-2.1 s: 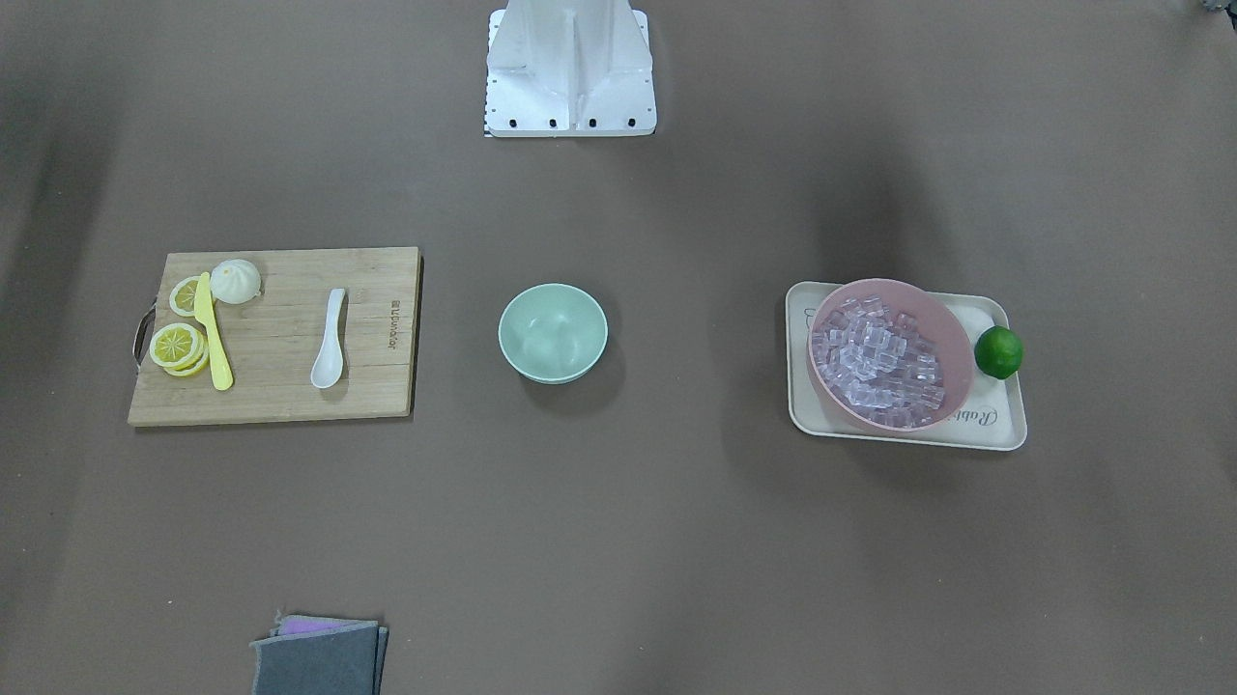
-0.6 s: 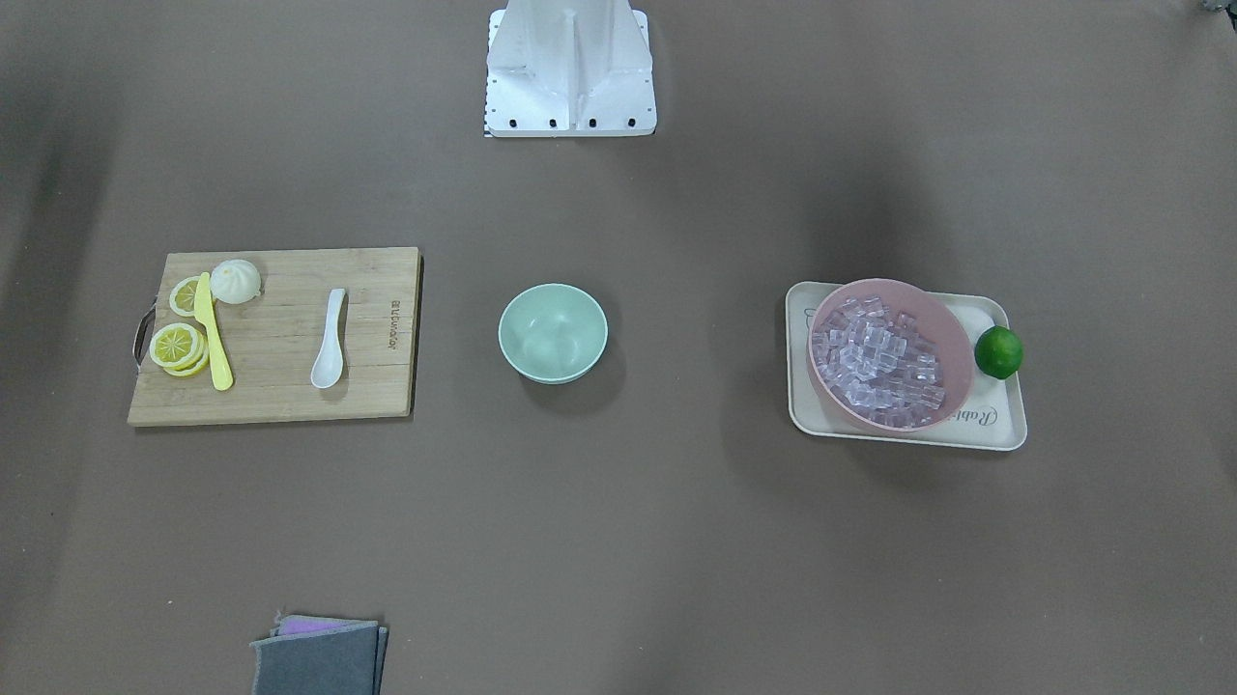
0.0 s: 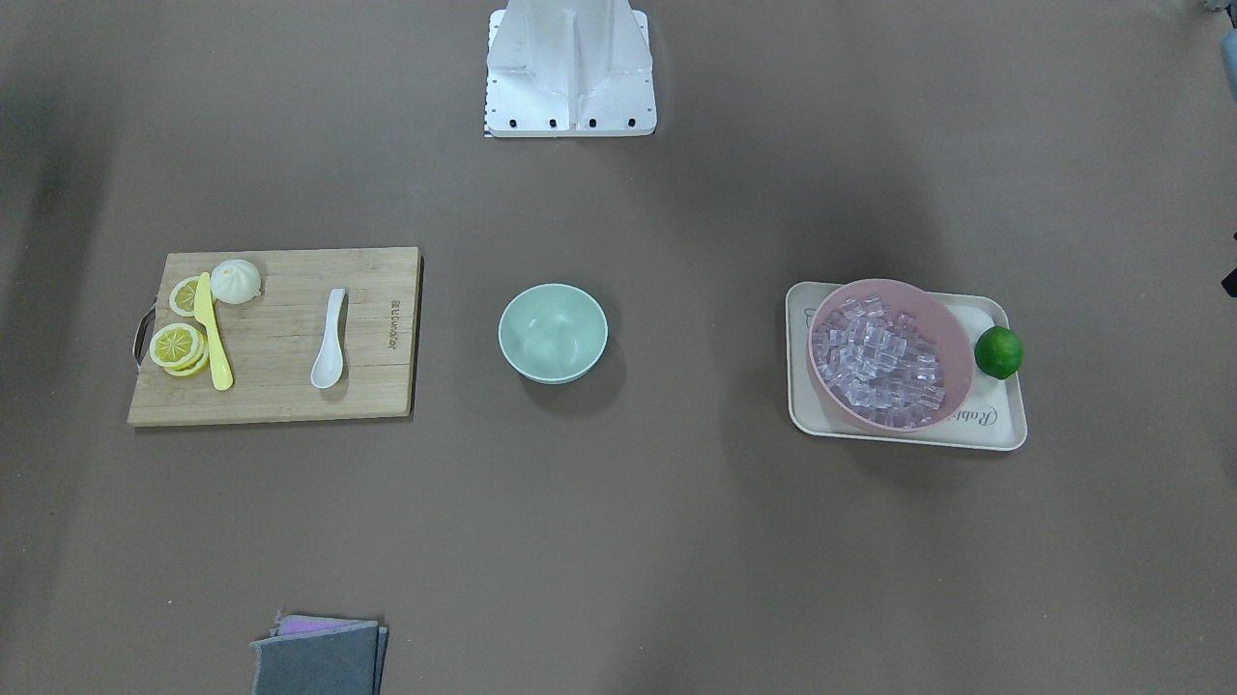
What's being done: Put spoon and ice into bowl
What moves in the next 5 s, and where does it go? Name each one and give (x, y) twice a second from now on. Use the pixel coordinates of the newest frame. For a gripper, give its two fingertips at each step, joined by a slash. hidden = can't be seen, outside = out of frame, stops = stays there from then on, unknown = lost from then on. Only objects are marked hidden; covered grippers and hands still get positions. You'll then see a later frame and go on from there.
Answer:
clear ice cube: (924, 363) (924, 363) (924, 363) (924, 363) (924, 363) (924, 363) (924, 363) (924, 362) (924, 358) (924, 354) (899, 347)
robot's left gripper: outside/(1229, 293) (1179, 347)/(1101, 338) (1068, 371)/(993, 375) (977, 373)/(906, 381) (953, 367)/(891, 374) (952, 359)/(897, 368) (953, 358)/(901, 367) (943, 360)/(904, 367) (940, 361)/(906, 367) (932, 360)/(911, 363) (920, 340)/(897, 342)

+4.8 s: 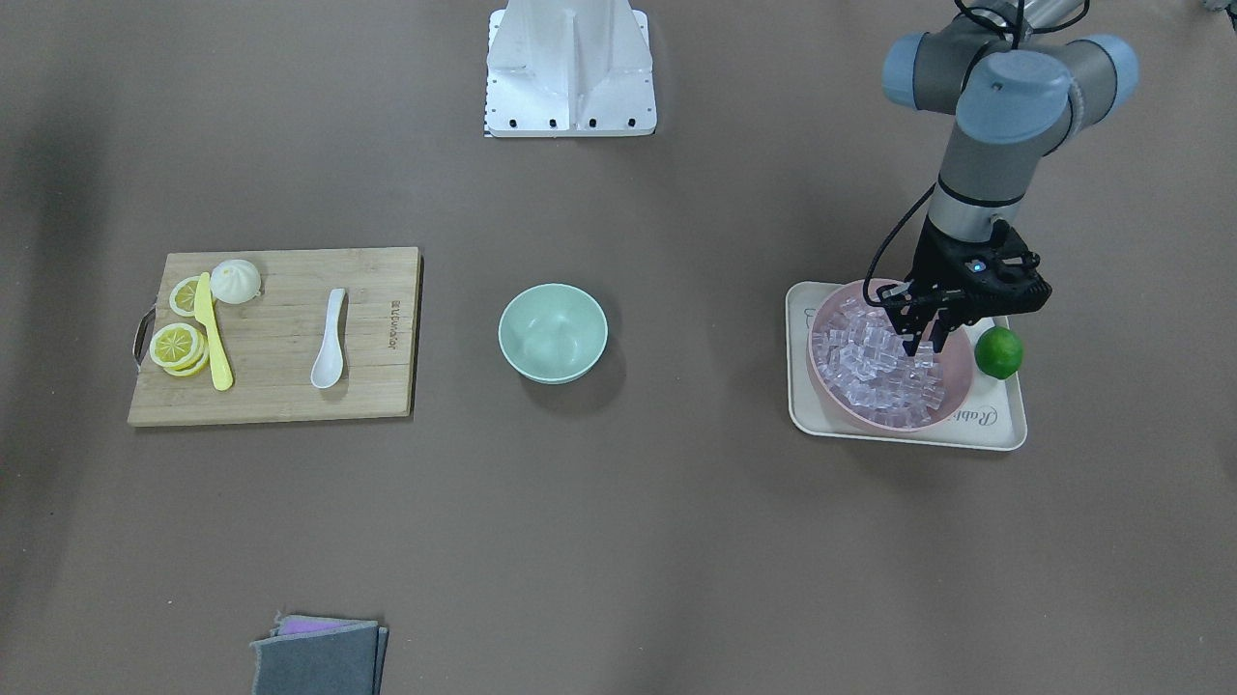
white ceramic spoon: (331, 342) (331, 342) (331, 342) (331, 342) (331, 342) (331, 342) (334, 343) (342, 348) (363, 344) (391, 336) (433, 329)
clear ice cube: (924, 351) (869, 341) (805, 328) (722, 309) (640, 290) (619, 284) (609, 282) (588, 283) (575, 302) (564, 329) (559, 344)
robot's left gripper: (932, 349)/(910, 351) (889, 338)/(866, 340) (809, 333)/(785, 335) (703, 317)/(680, 318) (643, 288)/(621, 288) (628, 280)/(606, 280) (627, 280)/(605, 281) (603, 284)/(581, 284) (580, 291)/(559, 291) (570, 292)/(544, 292) (641, 314)/(568, 310)
robot's right gripper: outside (53, 254)/outside (230, 264)/(149, 272) (326, 286)/(252, 292) (359, 317)/(290, 324) (360, 327)/(302, 332) (345, 333)/(326, 335) (354, 333)/(339, 335) (359, 334)/(345, 335) (385, 325)/(370, 327) (449, 303)/(435, 305)

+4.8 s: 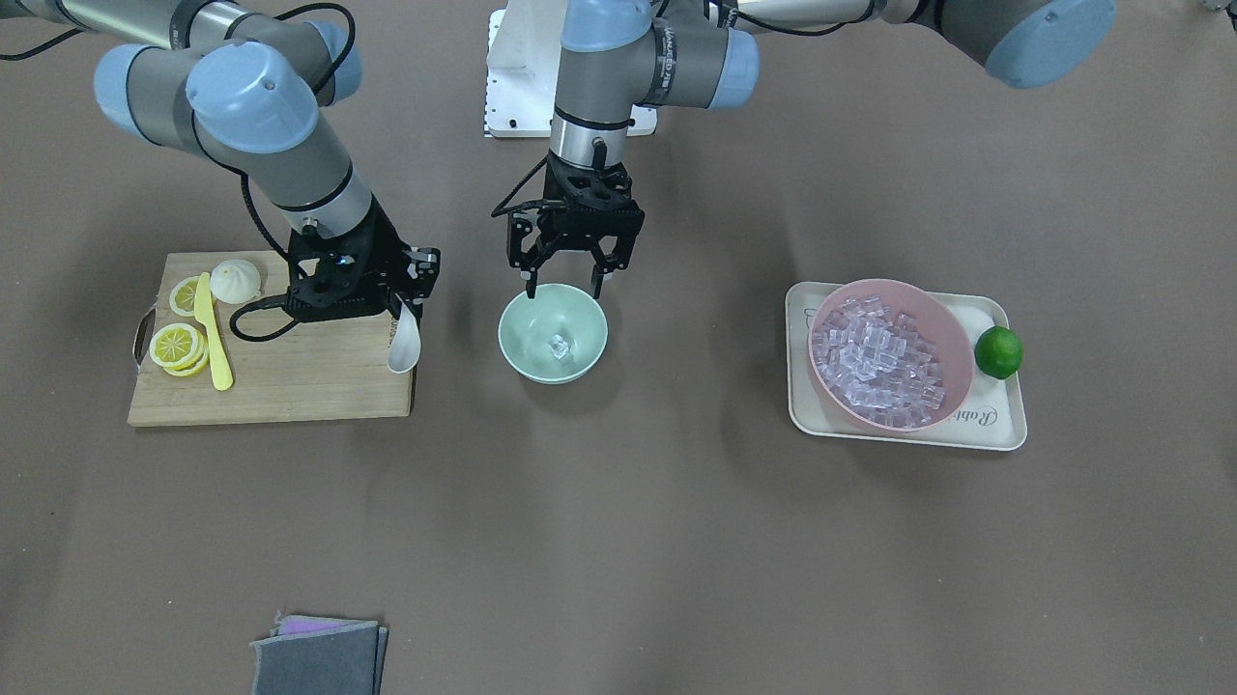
white ceramic spoon: (406, 332) (466, 325) (518, 319) (555, 315) (564, 318) stops
robot's left gripper: (592, 299)/(537, 298) (724, 338)/(645, 331) (926, 370)/(836, 358) (1022, 374)/(927, 360) (1037, 374)/(942, 361) (1092, 378)/(997, 365) (1167, 358)/(1074, 355) outside/(1164, 321) outside outside outside
robot's right gripper: (415, 315)/(401, 316) (485, 297)/(470, 299) (526, 305)/(512, 307) (564, 299)/(550, 301) (568, 295)/(523, 300) (383, 287)/(302, 307) outside outside outside outside outside

